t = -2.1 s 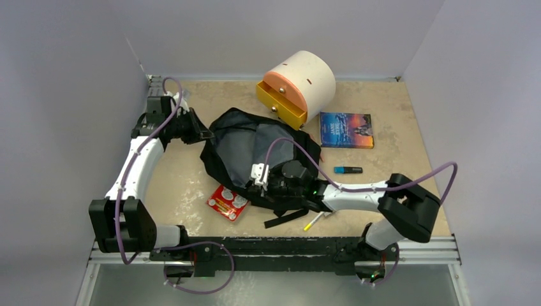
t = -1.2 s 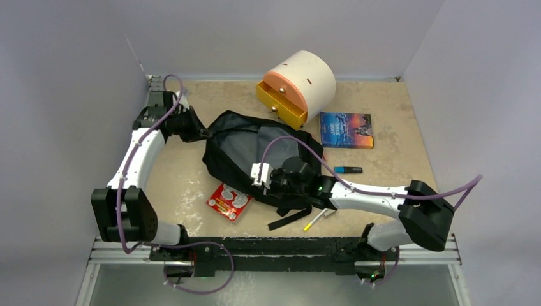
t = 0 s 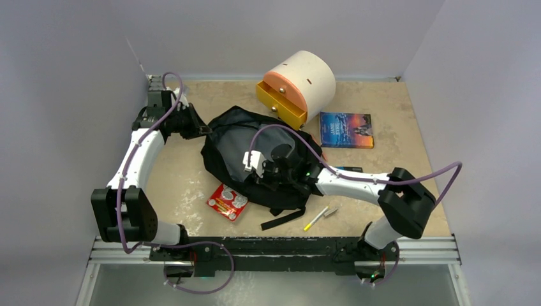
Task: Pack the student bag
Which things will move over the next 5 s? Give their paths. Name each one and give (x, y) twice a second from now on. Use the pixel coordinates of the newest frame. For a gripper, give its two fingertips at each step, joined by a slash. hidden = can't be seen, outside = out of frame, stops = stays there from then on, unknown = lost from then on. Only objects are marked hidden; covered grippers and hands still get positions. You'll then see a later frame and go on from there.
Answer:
robot's left gripper: (211, 131)/(212, 131) (215, 127)/(217, 126) (224, 126)/(237, 127) (249, 159)/(260, 166) (253, 166)/(265, 174) (255, 156)/(256, 156) (254, 142)/(255, 142) (255, 143)/(256, 143) (255, 143)/(256, 144) (255, 144)/(256, 144) (248, 144)/(250, 145)
robot's right gripper: (255, 180)/(255, 180) (256, 176)/(258, 171) (258, 166)/(262, 163) (269, 163)/(274, 160) (272, 162)/(276, 160) (270, 174)/(274, 168) (260, 178)/(264, 168) (254, 167)/(256, 154) (251, 172)/(252, 160) (250, 167)/(250, 167) (258, 170)/(258, 170)

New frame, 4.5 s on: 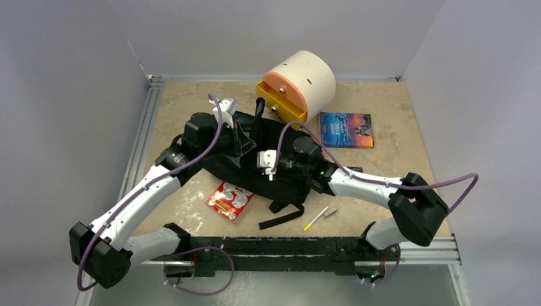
black backpack with grey lining: (252, 157) (254, 159) (256, 160) (255, 161) (257, 163) (267, 174) (271, 181) stops
robot's left gripper: (255, 144)/(256, 144) (249, 144)/(250, 144) (241, 144)/(243, 144) (236, 143)/(237, 143) (265, 155)/(265, 156) (285, 195)/(287, 200) (275, 170)/(286, 183) (224, 150)/(246, 152) (210, 161)/(233, 162) (211, 140)/(236, 141) (207, 153)/(230, 153)
robot's right gripper: (249, 167)/(249, 167) (258, 170)/(258, 170) (268, 171)/(268, 171) (272, 168)/(272, 168) (276, 154)/(288, 141) (312, 138)/(324, 143) (300, 144)/(312, 148) (275, 156)/(281, 156) (282, 165)/(289, 165) (277, 158)/(291, 159) (285, 158)/(305, 164)

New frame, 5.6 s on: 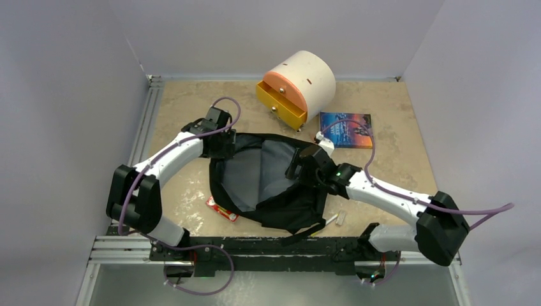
black backpack with grey lining: (268, 181) (266, 175) (250, 152) (219, 129) (215, 128) (227, 139) stops
robot's left gripper: (210, 156)/(230, 157) (220, 156)/(221, 156) (204, 120)/(205, 120) (175, 115)/(176, 114) (187, 149)/(188, 149) (198, 168)/(200, 167) (191, 171)/(207, 162) (200, 147)/(216, 142) (211, 136)/(226, 134) (196, 135)/(210, 130) (196, 136)/(210, 131)
robot's right gripper: (287, 172)/(307, 178) (283, 166)/(283, 166) (250, 113)/(250, 113) (214, 79)/(214, 79) (208, 88)/(208, 88) (239, 93)/(242, 92) (240, 98)/(252, 92) (245, 77)/(260, 70) (264, 113)/(277, 105) (234, 148)/(247, 136) (215, 152)/(232, 142)

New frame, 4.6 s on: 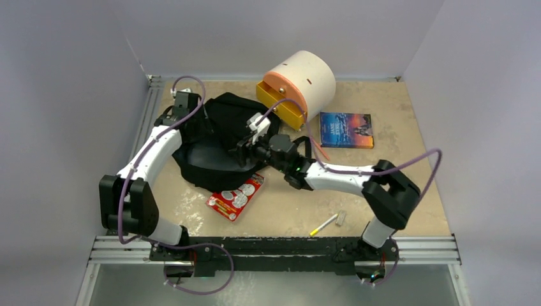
robot's left gripper: (195, 136)/(209, 131) (196, 136)/(209, 131) (195, 137)/(208, 132) (195, 137)/(208, 133) (196, 132)/(208, 128) (192, 122)/(206, 117) (192, 122)/(206, 117) (219, 138)/(235, 135) (228, 148)/(243, 145) stops
robot's right gripper: (229, 151)/(242, 139) (216, 147)/(233, 139) (227, 140)/(227, 140) (245, 128)/(245, 128) (261, 131)/(261, 131) (257, 116)/(265, 112) (298, 103)/(313, 104) (359, 101)/(375, 112) (369, 113)/(385, 120) (362, 119)/(376, 123) (359, 121)/(372, 126)

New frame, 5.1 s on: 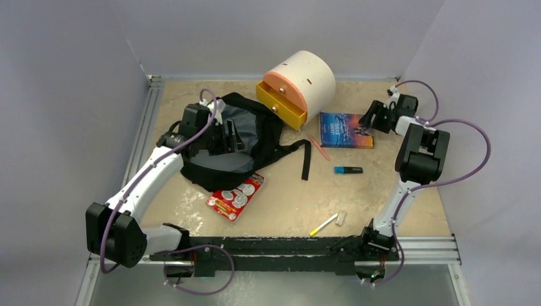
blue paperback book: (347, 130) (347, 130) (344, 132) (355, 134) (354, 143) (349, 146) (347, 146) (346, 151) (346, 154) (348, 153) (354, 154)
robot's left gripper: (232, 150)/(246, 148) (236, 151)/(249, 149) (247, 149)/(259, 149) (272, 157)/(286, 156) (300, 173)/(315, 168) (316, 162)/(331, 157) (319, 168)/(333, 161) (326, 163)/(340, 156) (327, 165)/(340, 157) (335, 163)/(342, 157) (341, 161)/(344, 159)
robot's right gripper: (360, 122)/(372, 127) (366, 124)/(368, 125) (371, 127)/(371, 128) (380, 134)/(380, 134) (377, 146)/(377, 147) (368, 152)/(368, 152) (362, 150)/(362, 150) (362, 156)/(362, 159) (375, 147)/(378, 160) (376, 146)/(379, 159) (379, 138)/(383, 150)

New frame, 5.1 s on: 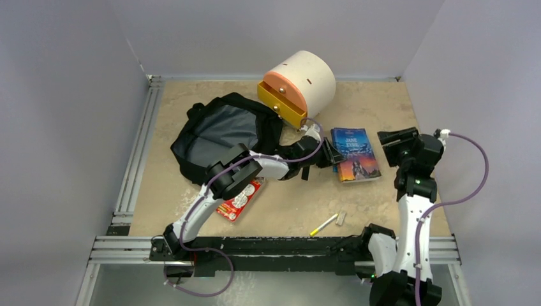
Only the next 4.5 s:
blue paperback book: (355, 155) (357, 151) (324, 123) (276, 131) (254, 155) (257, 157) (261, 155) (268, 142) (289, 140) (292, 140)
robot's left gripper: (342, 160)/(346, 159) (346, 151)/(350, 152) (315, 121)/(319, 124) (264, 130)/(268, 136) (246, 143)/(250, 151) (248, 148)/(250, 156) (248, 149)/(250, 157) (234, 108)/(255, 125) (200, 128)/(218, 119) (216, 145)/(226, 130)
robot's right gripper: (380, 132)/(385, 144) (391, 93)/(401, 102) (357, 80)/(370, 81) (309, 109)/(320, 84) (282, 146)/(281, 112) (276, 157)/(274, 134) (278, 162)/(276, 155) (287, 145)/(289, 140) (304, 145)/(308, 141) (305, 144)/(309, 141)

